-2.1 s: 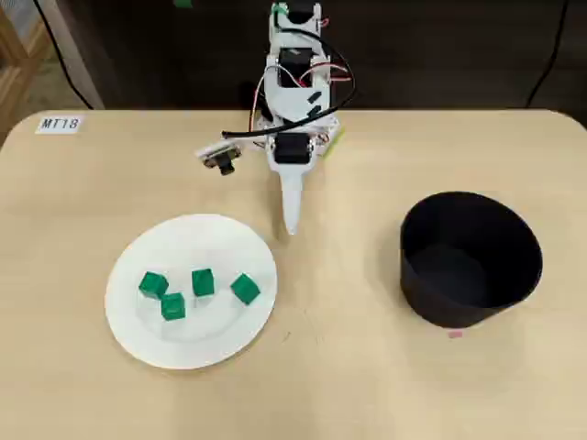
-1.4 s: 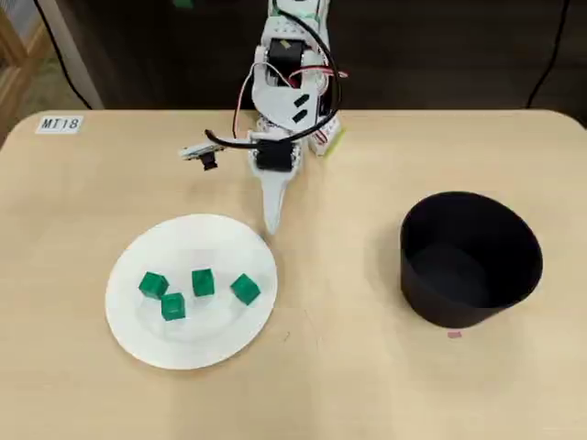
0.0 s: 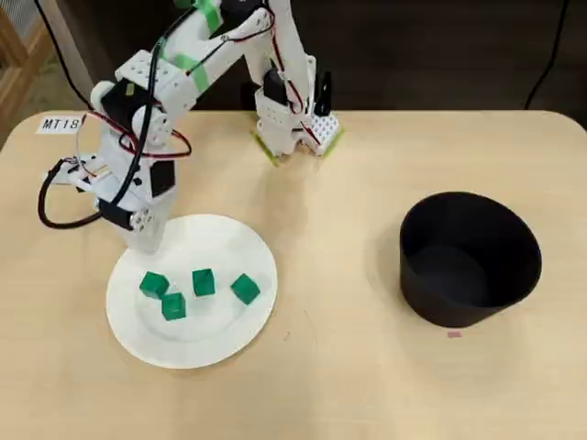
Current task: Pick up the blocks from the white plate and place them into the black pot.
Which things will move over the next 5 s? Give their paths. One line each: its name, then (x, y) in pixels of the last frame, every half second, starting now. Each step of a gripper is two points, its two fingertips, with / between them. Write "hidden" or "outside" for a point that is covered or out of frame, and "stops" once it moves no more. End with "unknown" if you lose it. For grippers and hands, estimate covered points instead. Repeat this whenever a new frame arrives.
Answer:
green cube: (153, 285) (154, 285) (155, 285) (156, 283) (153, 285) (213, 261) (426, 216) (454, 256) (471, 286) (472, 293) (472, 293)
gripper: (150, 251)/(150, 251) (167, 252)/(144, 282) (168, 252)/(140, 288) (165, 271)/(143, 297) (157, 281)/(147, 291) (204, 263)/(196, 273) (418, 219)/(429, 225) (450, 234)/(464, 239) (446, 244)/(477, 256) (285, 234)/(285, 234) (193, 241)/(193, 241)

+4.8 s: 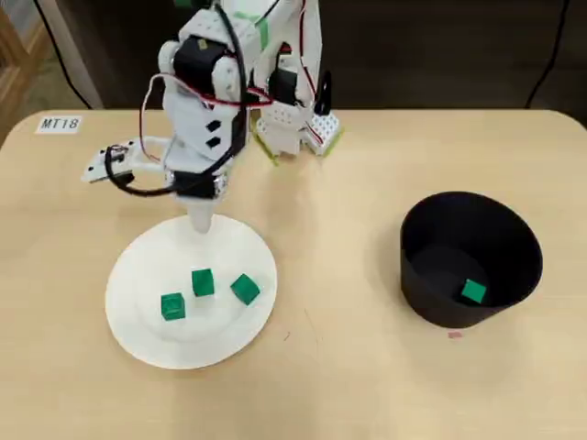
green cube: (472, 293) (472, 293) (472, 293) (472, 293) (472, 293) (472, 293) (472, 293) (472, 293) (476, 292) (480, 290) (484, 288)
green cube: (173, 306) (173, 306) (174, 305) (174, 302) (175, 299) (242, 281) (352, 253) (463, 225) (451, 237) (439, 248) (427, 259)
gripper: (203, 232)/(203, 232) (174, 257)/(174, 257) (168, 276)/(167, 301) (183, 277)/(181, 320) (183, 287)/(176, 320) (176, 297)/(171, 310) (250, 288)/(250, 300) (466, 228)/(480, 233) (476, 233)/(492, 238) (462, 236)/(498, 250) (329, 235)/(329, 235)

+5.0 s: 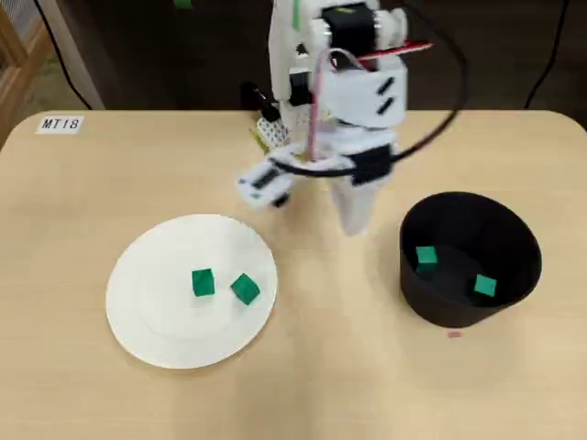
green cube: (203, 282) (203, 282) (203, 282) (203, 280) (203, 278) (204, 276) (244, 266) (283, 256) (407, 208) (459, 213) (472, 234)
gripper: (329, 235)/(329, 235) (235, 243)/(235, 243) (212, 254)/(212, 254) (207, 253)/(207, 277) (207, 263)/(205, 290) (208, 269)/(206, 285) (196, 270)/(193, 280) (288, 262)/(285, 268) (430, 209)/(441, 210) (474, 215)/(489, 214) (467, 239)/(484, 241)

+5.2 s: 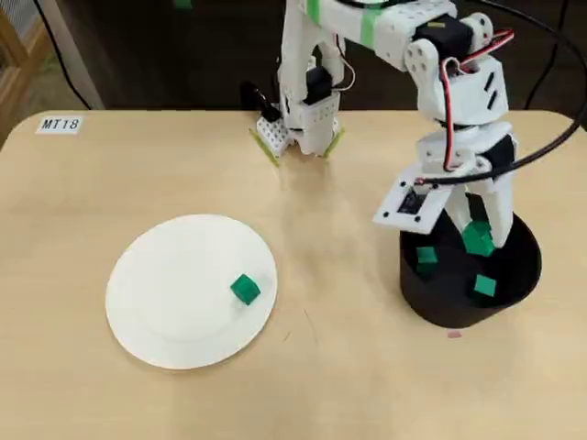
green cube: (479, 238) (460, 272) (457, 293) (456, 301) stops
green cube: (245, 289) (245, 289) (245, 289) (245, 289) (245, 289) (245, 289) (245, 289) (244, 290) (240, 295) (271, 296) (455, 250)
gripper: (476, 241)/(494, 244) (459, 229)/(497, 240) (340, 222)/(340, 222) (265, 225)/(265, 225) (262, 243)/(262, 243) (256, 258)/(230, 282) (258, 257)/(227, 282) (256, 273)/(226, 298) (246, 287)/(235, 296) (239, 312)/(229, 322) (474, 244)/(489, 248)

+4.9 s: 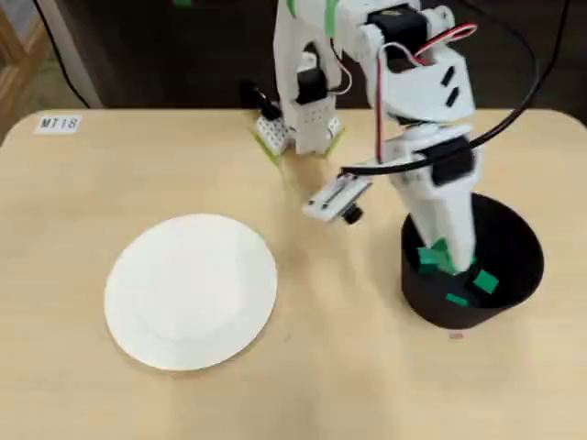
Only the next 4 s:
green cube: (451, 257) (471, 222) (474, 301) stops
gripper: (442, 264)/(455, 269) (471, 228)/(484, 231) (452, 246)/(482, 256) (325, 259)/(325, 259) (298, 233)/(298, 233) stops

